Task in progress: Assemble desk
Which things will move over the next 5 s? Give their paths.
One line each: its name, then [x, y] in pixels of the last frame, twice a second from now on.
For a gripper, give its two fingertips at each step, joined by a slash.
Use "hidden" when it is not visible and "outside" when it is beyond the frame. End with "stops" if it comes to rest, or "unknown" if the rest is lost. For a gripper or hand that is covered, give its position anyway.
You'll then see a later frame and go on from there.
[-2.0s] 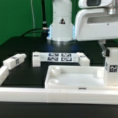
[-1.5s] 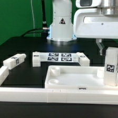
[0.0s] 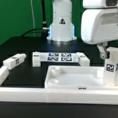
gripper: [107, 57]/outside [109, 58]/outside [113, 57]/outside [111, 57]/outside [108, 56]/outside [105, 56]/[116, 57] [101, 56]/outside [103, 57]/outside [105, 60]/outside [106, 60]/[117, 54] [110, 58]/[115, 56]

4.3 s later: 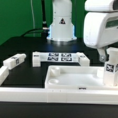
white square tabletop: [81, 79] [80, 79] [80, 79] [80, 79] [79, 78] [75, 76] [75, 77] stops
white table leg with tags: [111, 67] [110, 68] [110, 68] [110, 68] [108, 68] [102, 68] stops
gripper: [106, 60]/outside [109, 59]/[116, 55] [109, 58]/[116, 56] [106, 57]/[117, 56] [106, 57]/[117, 58] [99, 57]/[109, 58] [93, 56]/[114, 59] [92, 44]/[117, 45] [91, 43]/[115, 44] [90, 44]/[114, 44] [83, 49]/[104, 49]

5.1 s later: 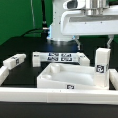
white square tabletop: [75, 77] [75, 77] [75, 77] [75, 77] [75, 77] [75, 77] [75, 77] [74, 77] [71, 76] [68, 76] [68, 76]
white table leg with tags: [102, 68] [102, 68] [102, 68] [102, 68] [102, 68] [102, 68] [102, 68] [101, 68] [94, 69] [87, 68] [87, 68]
gripper: [83, 49]/[104, 49] [84, 53]/[104, 52] [82, 54]/[101, 54] [79, 54]/[97, 53] [79, 55]/[96, 53] [76, 54]/[92, 53] [76, 58]/[92, 56] [78, 59]/[93, 58] [79, 59]/[94, 57] [80, 60]/[95, 58] [80, 61]/[95, 60]

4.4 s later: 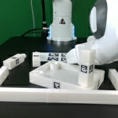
white table leg with tags: hidden hidden hidden hidden hidden [74, 44] [71, 40] [70, 40] [68, 40] [66, 42] [63, 45]
gripper: [80, 60]/[95, 58] [79, 61]/[94, 59] [80, 61]/[94, 60] [84, 61]/[91, 60] [82, 55]/[89, 54] [73, 45]/[81, 43] [70, 40]/[78, 39] [67, 35]/[75, 34] [64, 31]/[73, 30] [62, 32]/[71, 32] [59, 34]/[68, 34]

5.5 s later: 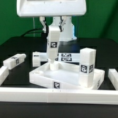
white square tabletop: [68, 76] [68, 76] [68, 76] [68, 76] [68, 76] [68, 76] [68, 76] [67, 76] [65, 76] [63, 76] [63, 76]
white table leg with tags: [87, 68] [87, 68] [87, 68] [87, 68] [87, 68] [87, 68] [87, 68] [87, 68] [84, 68] [81, 68] [81, 68]
white table leg with tags: [53, 44] [46, 45] [44, 46] [44, 48] [45, 49] [43, 51] [41, 54] [39, 55] [37, 56] [36, 56] [36, 56]
gripper: [49, 33]/[58, 32] [43, 32]/[53, 33] [38, 32]/[48, 32] [38, 36]/[48, 35] [39, 37]/[49, 36] [35, 38]/[45, 38] [33, 42]/[43, 41] [33, 43]/[43, 43] [32, 45]/[41, 44] [31, 44]/[41, 45] [26, 45]/[45, 45]

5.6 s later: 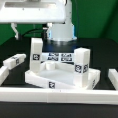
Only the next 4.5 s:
white square tabletop: [63, 76] [63, 76] [63, 76] [63, 76] [63, 76] [63, 75] [66, 76] [71, 76] [75, 76] [78, 76]
white table leg with tags: [81, 68] [81, 68] [81, 68] [81, 68] [81, 68] [82, 67] [85, 67] [92, 68] [101, 66] [105, 65]
white table leg with tags: [36, 56] [36, 56] [36, 56] [36, 56] [36, 56] [35, 56] [37, 56] [39, 57] [44, 58] [46, 58]
gripper: [21, 39]/[43, 38] [22, 40]/[44, 38] [27, 44]/[48, 41] [24, 44]/[47, 44] [24, 47]/[45, 47] [30, 48]/[40, 47] [31, 48]/[41, 48] [33, 48]/[42, 48] [37, 48]/[44, 48] [40, 48]/[44, 49]

